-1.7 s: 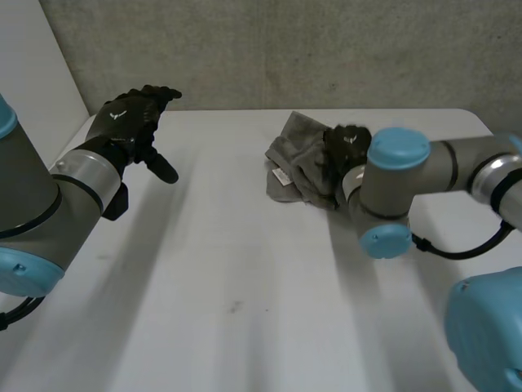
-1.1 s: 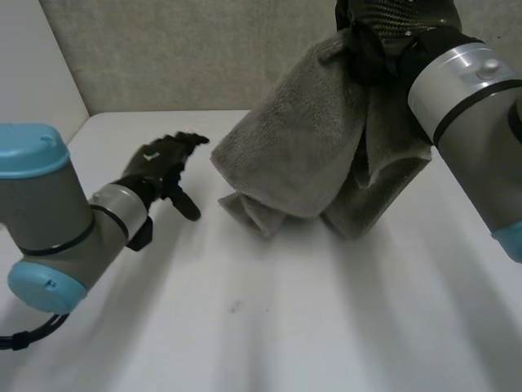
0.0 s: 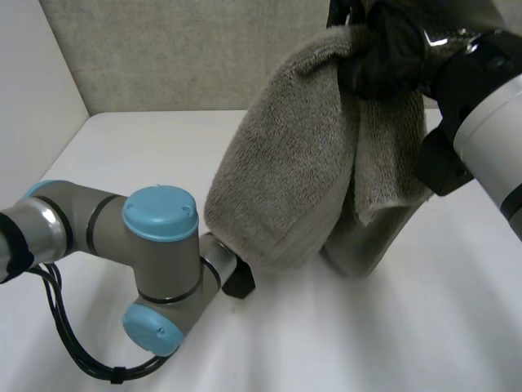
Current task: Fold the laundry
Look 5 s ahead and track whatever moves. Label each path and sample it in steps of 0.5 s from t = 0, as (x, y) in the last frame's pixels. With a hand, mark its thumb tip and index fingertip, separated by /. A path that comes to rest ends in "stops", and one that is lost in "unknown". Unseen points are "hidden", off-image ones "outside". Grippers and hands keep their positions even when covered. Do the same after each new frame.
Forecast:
grey towel: (318, 155) (342, 150) (343, 158) (311, 187) (278, 216) (261, 247) (255, 268) (242, 267) (238, 265) (239, 261) (257, 248)
left robot hand: (287, 247)/(280, 189) (277, 267)/(271, 193) (266, 274)/(263, 197) (253, 263)/(254, 203) (239, 252)/(246, 210) (230, 261)/(248, 210) (205, 286)/(230, 206) (163, 285)/(180, 206) (164, 291)/(179, 213) (177, 306)/(195, 226) (178, 281)/(193, 229)
right robot hand: (345, 69)/(336, 31) (373, 55)/(369, 19) (387, 64)/(385, 32) (380, 109)/(376, 83) (374, 154)/(367, 134) (372, 190)/(362, 151) (346, 241)/(332, 164) (280, 297)/(271, 222) (300, 271)/(296, 230) (318, 250)/(315, 225) (336, 217)/(332, 192)

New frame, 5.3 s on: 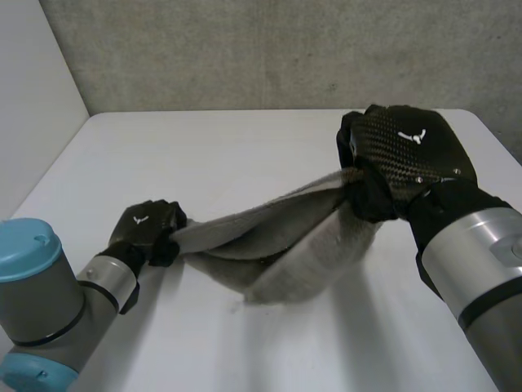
grey towel: (273, 238) (320, 272) (294, 61) (291, 185) (300, 204) (296, 200) (292, 196) (279, 133) (278, 64) (274, 85) (269, 232)
left robot hand: (172, 249)/(181, 228) (159, 249)/(173, 229) outside (159, 199)/(170, 176) (152, 212)/(162, 188) (144, 210)/(154, 185) (137, 208)/(146, 183) (88, 90)/(103, 57) outside (83, 107)/(92, 81) (77, 264)/(98, 239)
right robot hand: (353, 189)/(346, 163) (391, 252)/(373, 231) outside (340, 202)/(323, 183) (396, 269)/(387, 217) (422, 259)/(415, 225) (447, 249)/(443, 232) outside outside (460, 95)/(445, 65) (475, 256)/(445, 227)

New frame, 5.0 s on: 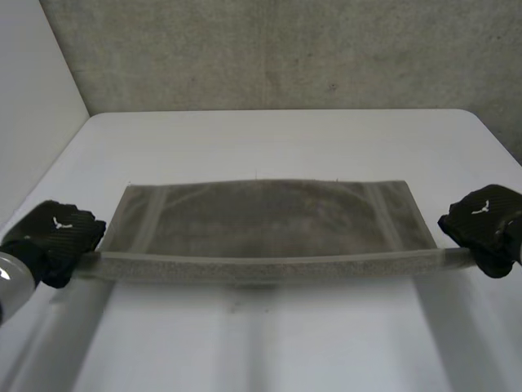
grey towel: (269, 232) (269, 222) (269, 225) (268, 224) (266, 224) (269, 227) (273, 231) (277, 235) (277, 235) (277, 235) (292, 241)
left robot hand: (77, 264)/(98, 239) (145, 187)/(156, 167) (153, 177)/(174, 131) (148, 188)/(162, 128) (142, 200)/(151, 126) (141, 204)/(148, 124) (142, 205)/(151, 122) (150, 210)/(160, 126) (180, 234)/(199, 153) (204, 254)/(230, 174) (201, 245)/(225, 163)
right robot hand: (475, 256)/(445, 227) (405, 187)/(396, 162) (400, 176)/(389, 137) (414, 206)/(404, 174) (428, 236)/(418, 211) (378, 248)/(367, 224) (287, 250)/(271, 221) (229, 254)/(209, 221) (300, 266)/(285, 230) (356, 278)/(344, 240) (369, 231)/(356, 203)

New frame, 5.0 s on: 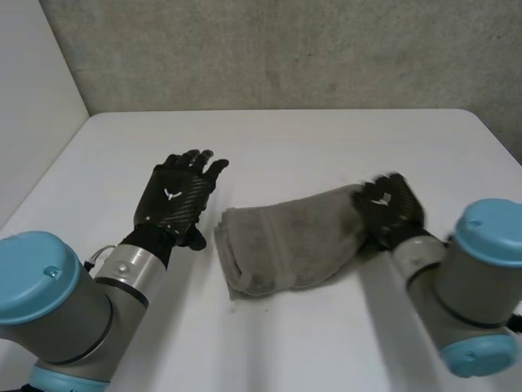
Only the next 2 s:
grey towel: (292, 241) (268, 249) stops
left robot hand: (201, 245)/(225, 163) (177, 225)/(194, 138) (236, 243)/(250, 162) (218, 257)/(232, 179) (156, 134)/(170, 20)
right robot hand: (369, 231)/(356, 203) (228, 279)/(203, 251) (306, 236)/(292, 165) (319, 236)/(306, 169) (396, 100)/(412, 0)

